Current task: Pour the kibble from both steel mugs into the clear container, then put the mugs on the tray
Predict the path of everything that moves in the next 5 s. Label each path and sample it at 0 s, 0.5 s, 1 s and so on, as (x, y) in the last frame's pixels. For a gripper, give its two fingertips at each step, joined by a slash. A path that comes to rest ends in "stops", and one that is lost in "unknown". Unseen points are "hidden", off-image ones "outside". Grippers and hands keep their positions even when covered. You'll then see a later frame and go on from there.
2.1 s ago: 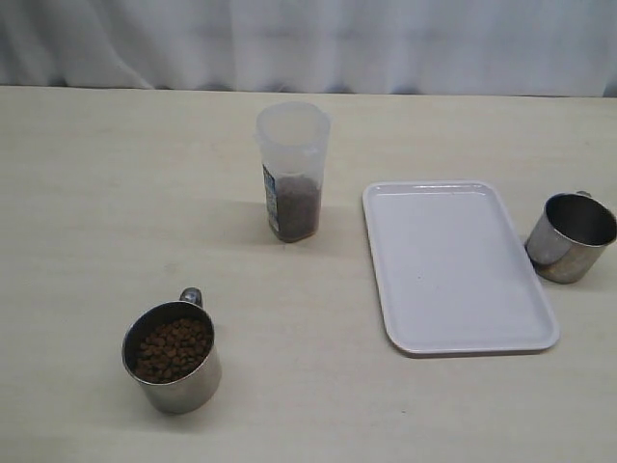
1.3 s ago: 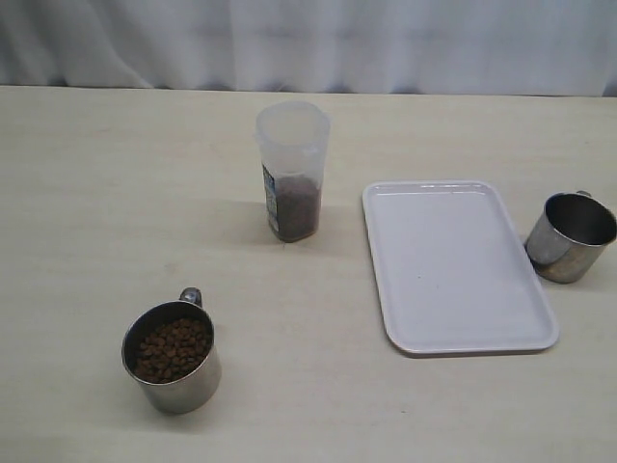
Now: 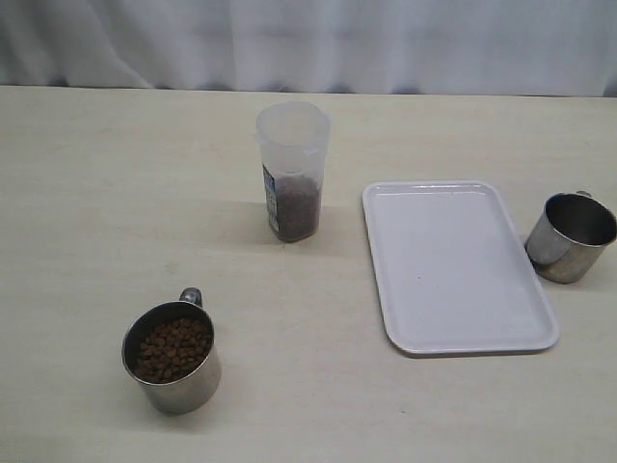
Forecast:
steel mug: (173, 355) (173, 355) (173, 355) (178, 349) (191, 333) (203, 317) (211, 303) (211, 298) (211, 295) (203, 285) (192, 276)
left gripper: outside outside outside (98, 392)/(113, 308) (144, 373)/(147, 296) (191, 353)/(180, 283) (223, 339)/(203, 269) (230, 337)/(209, 262) (233, 335)/(213, 260) (225, 324)/(202, 253) (215, 311)/(190, 245)

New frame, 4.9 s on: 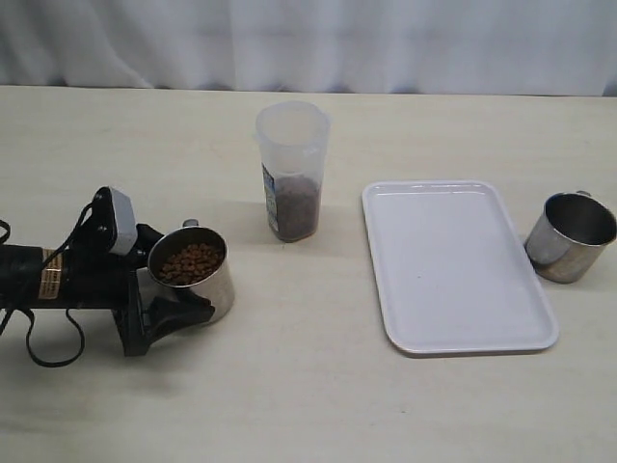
steel mug: (191, 275) (196, 278) (190, 271) (185, 263) (132, 131) (188, 72) (223, 63) (242, 62) (245, 68) (251, 56) (256, 58)
left gripper: (213, 311)/(188, 246) (221, 311)/(196, 243) (221, 301)/(192, 237) (221, 291)/(189, 231) (185, 160)/(135, 100) (228, 109)/(189, 46) (253, 95)/(221, 39) (262, 102)/(241, 34) (262, 114)/(244, 34) (264, 105)/(250, 22) (263, 107)/(256, 18)

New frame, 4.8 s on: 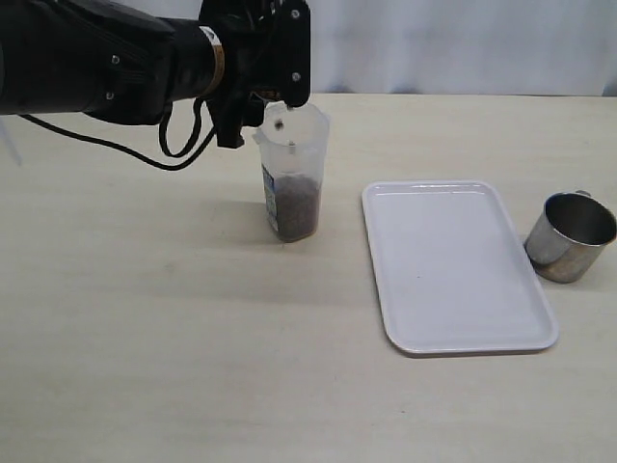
steel mug: (255, 57) (258, 60) (262, 63) (264, 62) (265, 61) (268, 58) (270, 56) (273, 54) (275, 51) (277, 50) (280, 46)
left gripper: (264, 106)/(253, 19) (262, 109)/(260, 17) (260, 111)/(268, 14) (256, 108)/(272, 12) (255, 106)/(276, 12) (255, 104)/(280, 10) (256, 101)/(283, 8) (259, 98)/(292, 8) (263, 94)/(300, 9) (265, 92)/(308, 10) (265, 85)/(320, 10)

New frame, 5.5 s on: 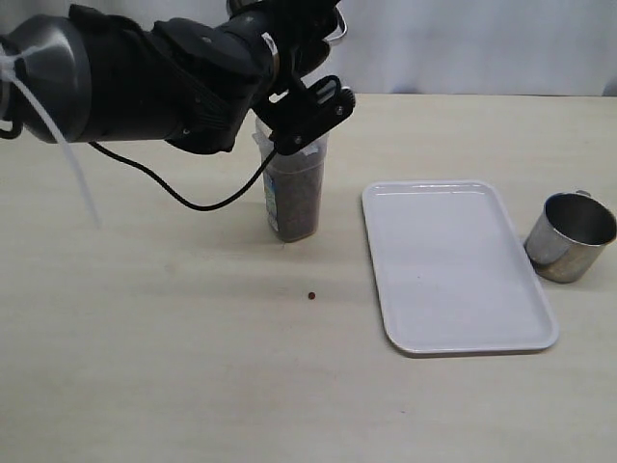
steel mug: (282, 41) (282, 36) (282, 35) (276, 46) (301, 50) (382, 74) (470, 59) (529, 90) (470, 181) (443, 209) (437, 216)
left gripper: (262, 77)/(332, 6) (258, 68)/(343, 4) (255, 64)/(351, 6) (246, 69)/(349, 33) (294, 101)/(313, 5) (393, 121)/(383, 35) (504, 97)/(467, 23) (577, 115)/(529, 60) (508, 212)/(473, 158) (479, 234)/(447, 185) (469, 242)/(441, 193)

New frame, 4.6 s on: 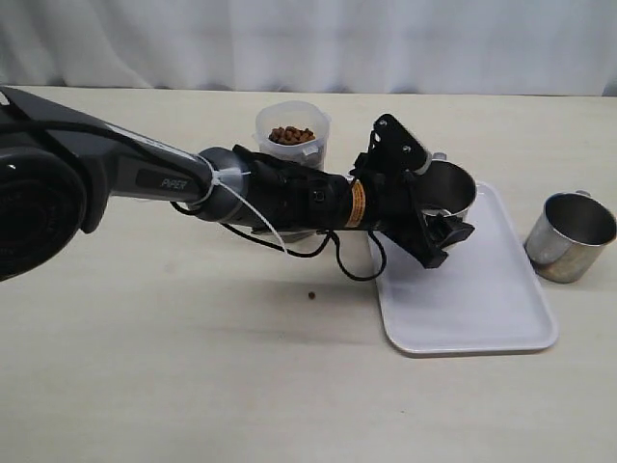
steel mug: (440, 204) (436, 220) (433, 232) (429, 232) stops
left gripper: (473, 229)/(443, 180) (469, 245)/(441, 196) (468, 241)/(439, 192) (486, 157)/(441, 103) (366, 168)/(344, 82) (156, 243)/(180, 106) (50, 422)/(121, 249) (26, 461)/(100, 301) outside outside outside

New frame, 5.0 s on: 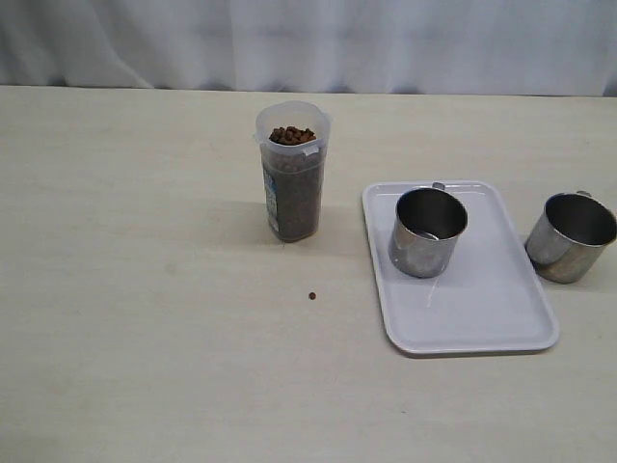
steel mug: (571, 237) (571, 237) (571, 237) (571, 237) (571, 237) (570, 238) (571, 238) (545, 243) (505, 255) (492, 280) (495, 280)
right gripper: outside outside outside outside (561, 262)/(551, 224) (545, 250)/(547, 215) (537, 241)/(547, 210) (512, 252)/(522, 219) (475, 272)/(483, 237) (461, 301)/(467, 265) (513, 280)/(487, 228)

